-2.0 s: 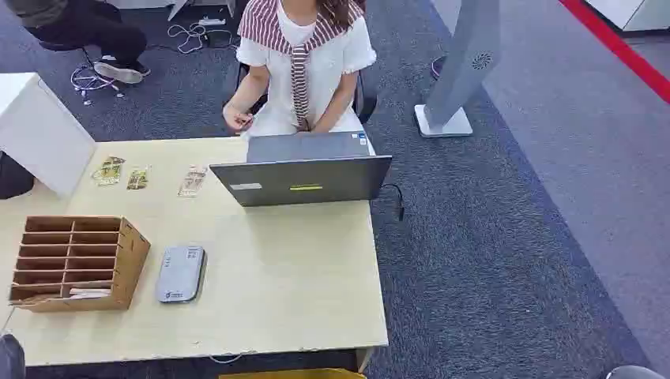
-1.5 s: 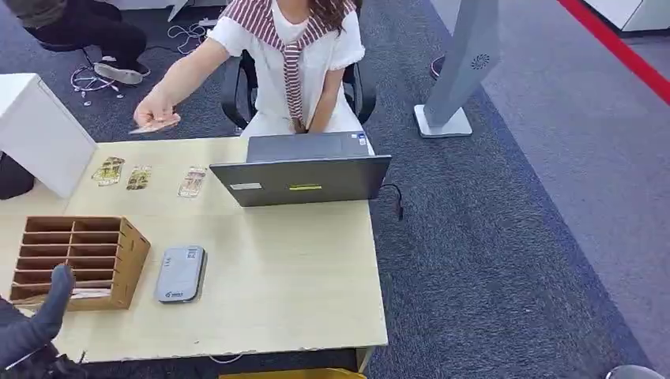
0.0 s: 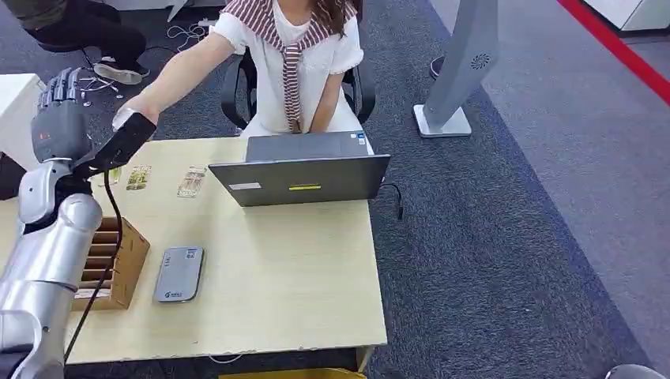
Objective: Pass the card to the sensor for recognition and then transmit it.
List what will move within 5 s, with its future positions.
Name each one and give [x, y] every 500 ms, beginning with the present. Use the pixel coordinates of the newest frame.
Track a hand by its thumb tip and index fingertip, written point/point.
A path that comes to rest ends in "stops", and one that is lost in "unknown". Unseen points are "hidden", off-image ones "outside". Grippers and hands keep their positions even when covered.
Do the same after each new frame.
printed card: hidden [75, 108] [78, 109] [75, 109] [60, 105] [54, 109] [59, 120] [79, 138] [99, 157] [121, 176] [154, 196]
robot hand: [105, 134]/[76, 69] [72, 118]/[33, 41] [66, 115]/[28, 37] [63, 114]/[31, 45] [45, 107]/[31, 76] [38, 109]/[34, 94] [43, 119]/[42, 105] [64, 136]/[67, 124] [85, 153]/[92, 143] [107, 171]/[116, 164] [140, 189]/[151, 183]
human hand on the left: [117, 121]/[119, 132] [80, 106]/[71, 109] [74, 104]/[62, 107] [72, 104]/[60, 108] [59, 101]/[49, 106] [51, 105]/[45, 112] [65, 113]/[63, 122] [152, 120]/[150, 128] [240, 127]/[237, 134] [292, 131]/[290, 138] [292, 131]/[290, 138]

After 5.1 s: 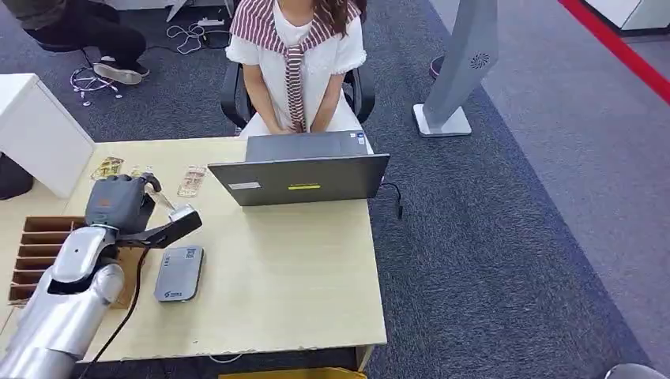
printed card: [161, 200] [179, 203] [184, 223] [186, 230] [188, 236] [190, 244] [192, 252] [189, 259] [180, 264] [173, 270] [167, 280]
robot hand: [148, 193]/[158, 186] [166, 196]/[176, 191] [171, 215]/[180, 211] [174, 223]/[183, 218] [177, 231]/[187, 226] [179, 240]/[189, 234] [181, 249]/[190, 243] [178, 256]/[188, 250] [169, 261]/[179, 253] [162, 267]/[172, 259] [156, 277]/[165, 271]
human hand on the left: [292, 131]/[290, 138] [292, 131]/[290, 138] [292, 130]/[290, 138] [293, 129]/[291, 137] [293, 129]/[291, 137] [292, 128]/[291, 136] [291, 127]/[290, 135] [286, 122]/[286, 129] [274, 110]/[276, 118] [214, 116]/[220, 131] [160, 176]/[156, 208]

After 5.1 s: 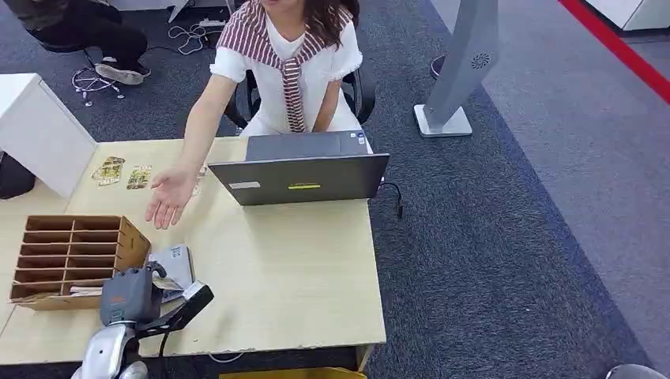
printed card: [166, 282] [166, 277] [141, 206] [100, 113] [86, 86] [149, 142] [150, 168] [143, 170] stops
robot hand: [155, 278]/[164, 272] [155, 274]/[164, 266] [130, 202]/[141, 194] [88, 112]/[86, 98] [79, 96]/[61, 60] [88, 120]/[51, 53] [100, 238]/[73, 179] [102, 292]/[82, 234] [100, 311]/[83, 247] [97, 298]/[83, 232] [94, 285]/[83, 218]
human hand on the left: [153, 184]/[148, 219] [156, 160]/[150, 193] [147, 163]/[143, 196] [98, 100]/[99, 120] [70, 80]/[78, 91] [137, 134]/[132, 139] [146, 157]/[133, 156] [145, 160]/[134, 156] [151, 162]/[145, 157] stops

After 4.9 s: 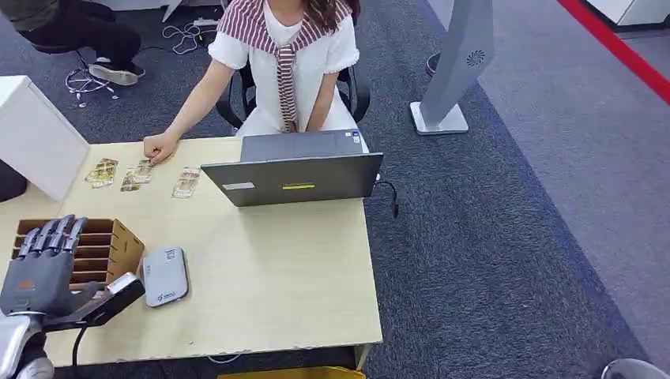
robot hand: [94, 285]/[83, 218] [99, 293]/[90, 226] [106, 304]/[100, 239] [101, 310]/[94, 246] [88, 312]/[78, 247] [78, 314]/[64, 248] [75, 315]/[61, 250] [72, 313]/[59, 259] [68, 298]/[64, 273] [63, 285]/[65, 270] [64, 267]/[68, 257]
human hand on the left: [152, 162]/[146, 157] [152, 162]/[146, 157] [152, 162]/[146, 157] [152, 162]/[146, 157] [152, 162]/[146, 157] [152, 162]/[146, 157] [152, 162]/[146, 157] [152, 162]/[146, 157] [147, 157]/[141, 153] [140, 148]/[133, 146] [123, 132]/[124, 150]

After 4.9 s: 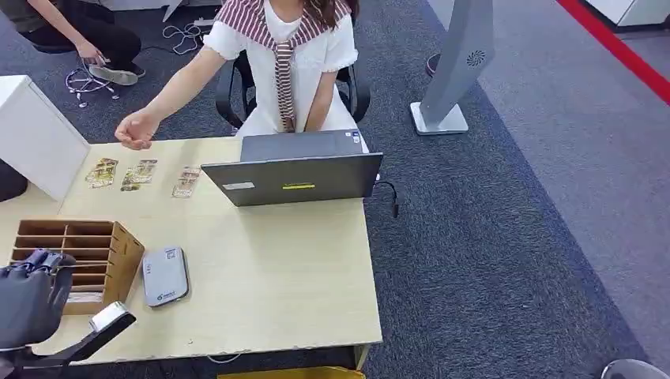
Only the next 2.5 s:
printed card: [82, 266] [80, 261] hidden [54, 86] [68, 102] [137, 166]
robot hand: [66, 268]/[70, 259] [37, 206]/[40, 196] [15, 111]/[13, 100] [45, 90]/[42, 76] [58, 112]/[29, 50] [23, 188]/[0, 152]
human hand on the left: [121, 136]/[126, 146] [108, 114]/[103, 155] [75, 94]/[72, 135] [58, 85]/[59, 101] [65, 98]/[67, 109] [133, 161]/[121, 161]

